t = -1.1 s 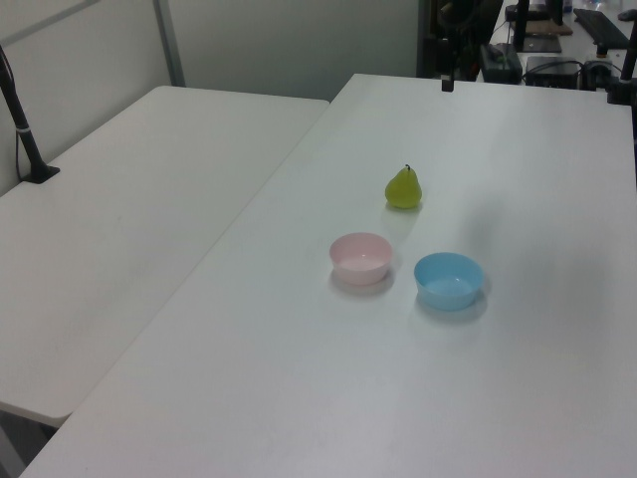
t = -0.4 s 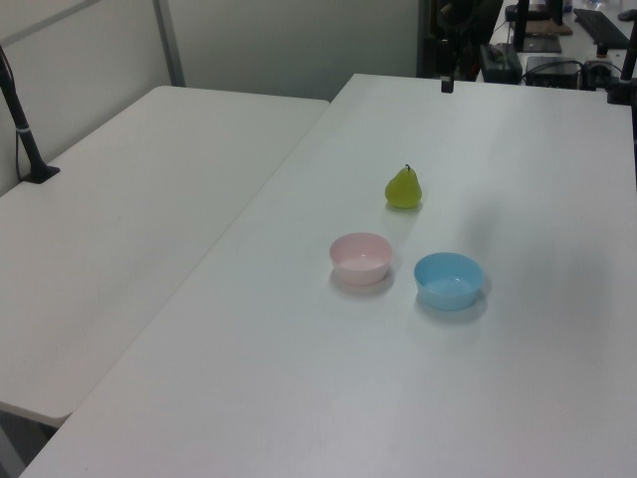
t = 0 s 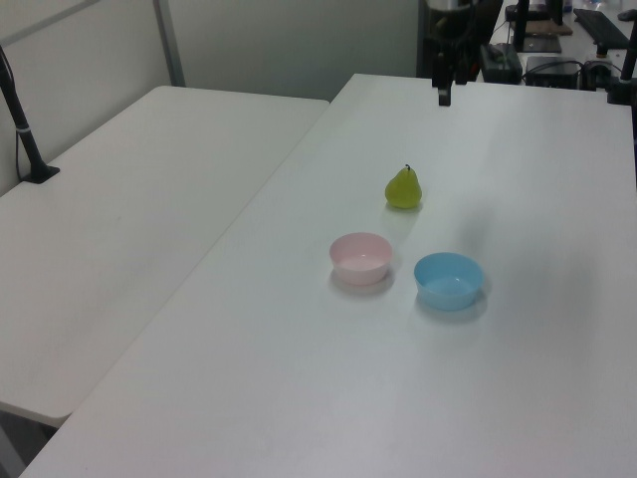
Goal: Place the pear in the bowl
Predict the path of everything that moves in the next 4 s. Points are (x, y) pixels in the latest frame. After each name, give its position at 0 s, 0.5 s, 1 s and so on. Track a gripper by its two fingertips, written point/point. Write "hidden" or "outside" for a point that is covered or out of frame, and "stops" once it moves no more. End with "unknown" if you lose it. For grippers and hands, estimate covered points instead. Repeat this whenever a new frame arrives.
green pear: (403, 189) (403, 189) (403, 188) (402, 173) (394, 153) (375, 183) (363, 245) (355, 255) (355, 255)
gripper: (460, 87)/(445, 106) (426, 136)/(413, 159) (411, 177)/(399, 201) (407, 179)/(399, 196) (401, 143)/(391, 159) (379, 180)/(367, 197) (368, 239)/(357, 259) (365, 230)/(347, 258) (398, 148)/(377, 169)

